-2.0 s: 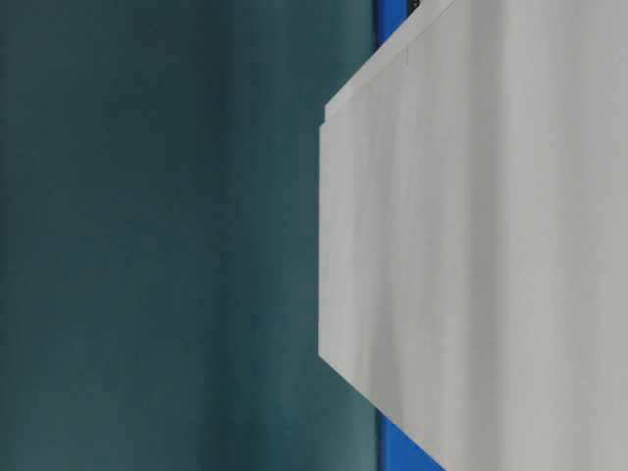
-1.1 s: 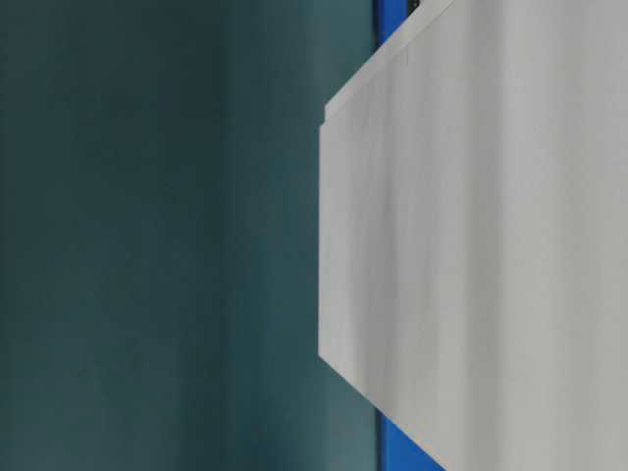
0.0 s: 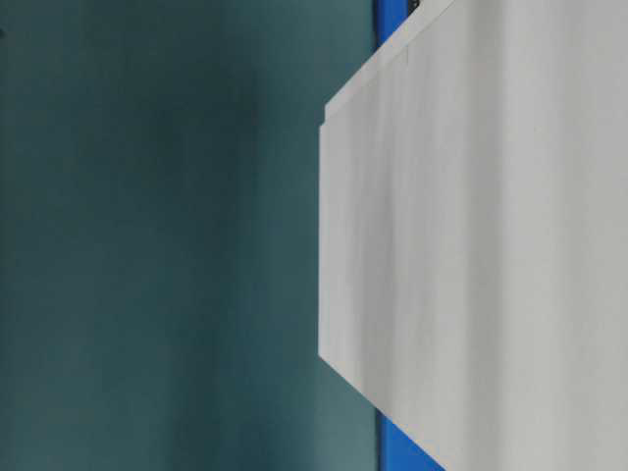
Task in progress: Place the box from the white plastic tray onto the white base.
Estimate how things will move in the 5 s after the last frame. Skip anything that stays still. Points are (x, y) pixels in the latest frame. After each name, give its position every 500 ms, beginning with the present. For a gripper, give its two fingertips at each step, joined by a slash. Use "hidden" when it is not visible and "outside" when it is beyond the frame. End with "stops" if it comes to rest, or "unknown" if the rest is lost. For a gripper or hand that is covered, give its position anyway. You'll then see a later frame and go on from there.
small black Dynamixel box: (442, 5) (442, 5) (442, 5) (442, 5) (442, 5) (442, 5) (442, 5) (437, 3) (389, 1) (287, 0) (201, 0)
black robot gripper: outside (239, 0)/(223, 0) (320, 0)/(299, 17) (400, 0)/(374, 22) (427, 1)/(399, 25) (453, 1)/(424, 23) (464, 1)/(442, 19) (454, 2)/(441, 16) (446, 0)/(433, 12) outside (219, 0)/(210, 1)

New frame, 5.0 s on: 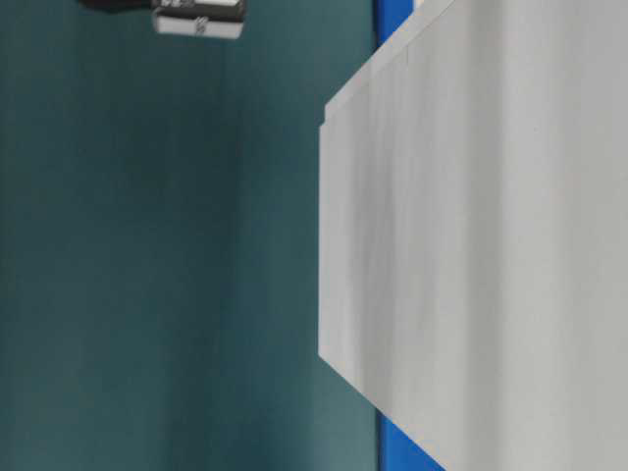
small black Dynamixel box: (201, 0) (167, 60) (242, 106) (288, 121) (314, 127) (319, 129) stops
black robot gripper: (219, 0)/(210, 1) (186, 55)/(179, 71) (262, 102)/(252, 115) (309, 118)/(297, 129) (337, 125)/(324, 136) (343, 127)/(330, 137) (358, 121)/(332, 138) (337, 132)/(311, 145) (231, 139)/(214, 144) (116, 100)/(98, 109) (72, 32)/(58, 39)

